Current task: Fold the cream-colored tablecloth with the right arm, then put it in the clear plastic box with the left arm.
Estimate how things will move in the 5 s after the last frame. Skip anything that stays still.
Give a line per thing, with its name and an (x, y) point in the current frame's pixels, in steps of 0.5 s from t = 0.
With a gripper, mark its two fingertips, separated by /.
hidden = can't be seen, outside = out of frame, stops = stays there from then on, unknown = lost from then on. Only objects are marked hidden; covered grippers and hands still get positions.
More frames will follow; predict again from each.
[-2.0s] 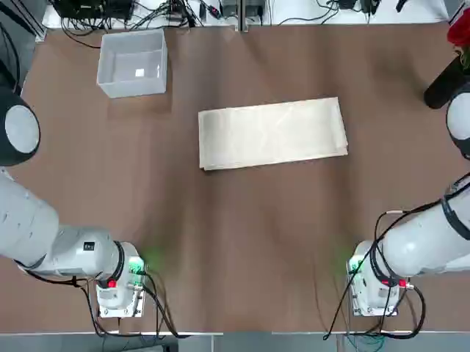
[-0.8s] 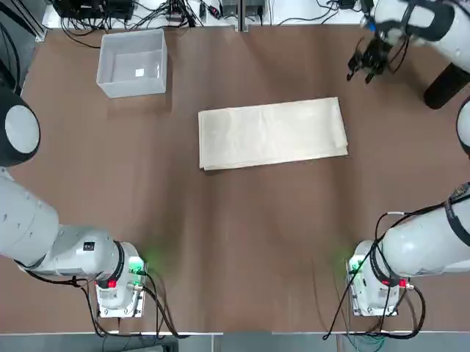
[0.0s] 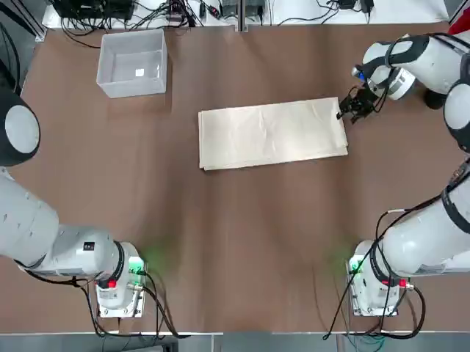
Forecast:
cream-colored tablecloth: (272, 133) (272, 133) (272, 133) (272, 133) (271, 131) (268, 130) (257, 134) (248, 134) (243, 135) (240, 136) (238, 138)
right gripper: (338, 118)/(352, 123) (336, 124)/(348, 128) (337, 126)/(343, 128) (337, 124)/(340, 124) (336, 114)/(339, 114) (328, 102)/(331, 101) (308, 92)/(311, 91) (290, 83)/(294, 81) (266, 84)/(269, 83) (246, 94)/(250, 93) (231, 107)/(235, 107)

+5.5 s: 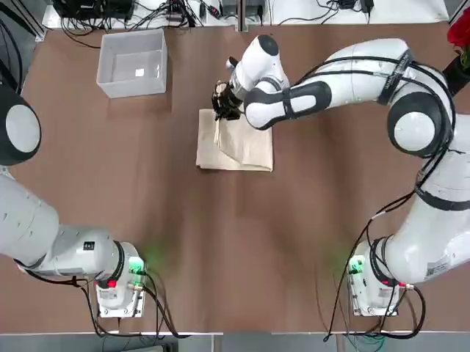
left gripper: outside outside outside outside (170, 81)/(151, 87) (191, 113)/(175, 118) (206, 123)/(191, 130) (210, 127)/(195, 134) (213, 127)/(199, 133) (212, 127)/(204, 130) (205, 123)/(201, 123)
right gripper: (216, 120)/(220, 120) (214, 127)/(217, 127) (208, 115)/(220, 125) (241, 86)/(258, 93) (275, 56)/(297, 61) (349, 22)/(374, 25) (390, 18)/(417, 21) (394, 18)/(422, 21) (399, 12)/(428, 19) (400, 8)/(428, 17) (400, 3)/(428, 14)

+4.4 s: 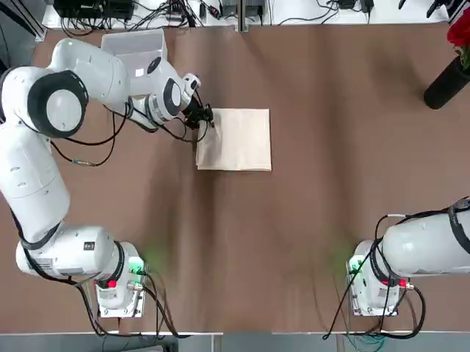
cream-colored tablecloth: (234, 139) (234, 139) (215, 134) (209, 132) (207, 131) (205, 129) (210, 133) (214, 137) (219, 141) (222, 142) (224, 141)
left gripper: (213, 127)/(203, 131) (209, 125)/(205, 125) (190, 113)/(186, 113) (193, 106)/(189, 106) (200, 102)/(197, 100) (208, 97)/(205, 95) (220, 108)/(217, 106) (232, 119)/(229, 117) (243, 128)/(240, 126) (248, 130)/(245, 128) (255, 126)/(242, 124)
right gripper: (399, 9)/(428, 18) (400, 3)/(428, 14) (400, 2)/(428, 14) (398, 2)/(426, 14) (395, 2)/(423, 13) (393, 1)/(421, 12) (391, 1)/(418, 12) (388, 1)/(416, 11) (386, 2)/(413, 11) (383, 5)/(410, 14) (381, 9)/(408, 16)

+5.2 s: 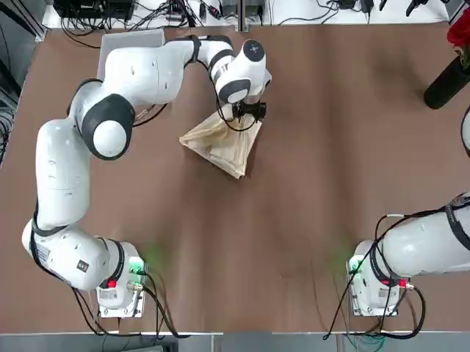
left gripper: (258, 122)/(239, 121) (261, 120)/(238, 119) (266, 126)/(245, 126) (272, 132)/(252, 133) (273, 134)/(253, 134) (274, 132)/(254, 132) (276, 127)/(256, 129) (275, 128)/(256, 130) (273, 129)/(253, 130) (271, 126)/(250, 126) (263, 113)/(240, 112)

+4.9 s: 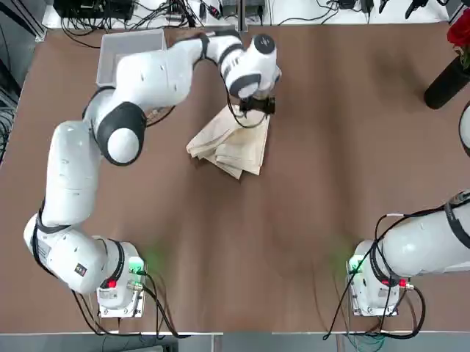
cream-colored tablecloth: (231, 140) (231, 140) (231, 140) (231, 140) (231, 140) (231, 140) (231, 141) (237, 147) (239, 149) (237, 143) (216, 120)
left gripper: (267, 118)/(245, 117) (245, 94)/(224, 93) (225, 84)/(209, 81) (226, 97)/(213, 95) (228, 107)/(215, 106) (231, 111)/(218, 111) (239, 116)/(225, 116) (245, 122)/(233, 120) (244, 126)/(237, 122) (242, 118)/(237, 114) (226, 93)/(222, 89)

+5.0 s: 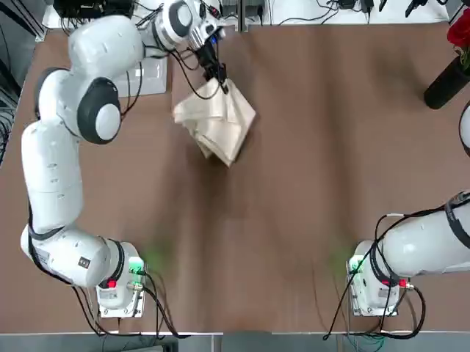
cream-colored tablecloth: (216, 120) (175, 95) (130, 63) (115, 45) (122, 53) (127, 53) (133, 53) (134, 53) (135, 57) (135, 63) (135, 63)
left gripper: (226, 93)/(222, 89) (187, 73)/(183, 69) (142, 46)/(137, 43) (124, 29)/(120, 25) (132, 35)/(128, 32) (139, 36)/(135, 33) (145, 37)/(142, 34) (146, 36)/(142, 34) (151, 40)/(146, 37) (152, 36)/(134, 32) (151, 27)/(130, 23)

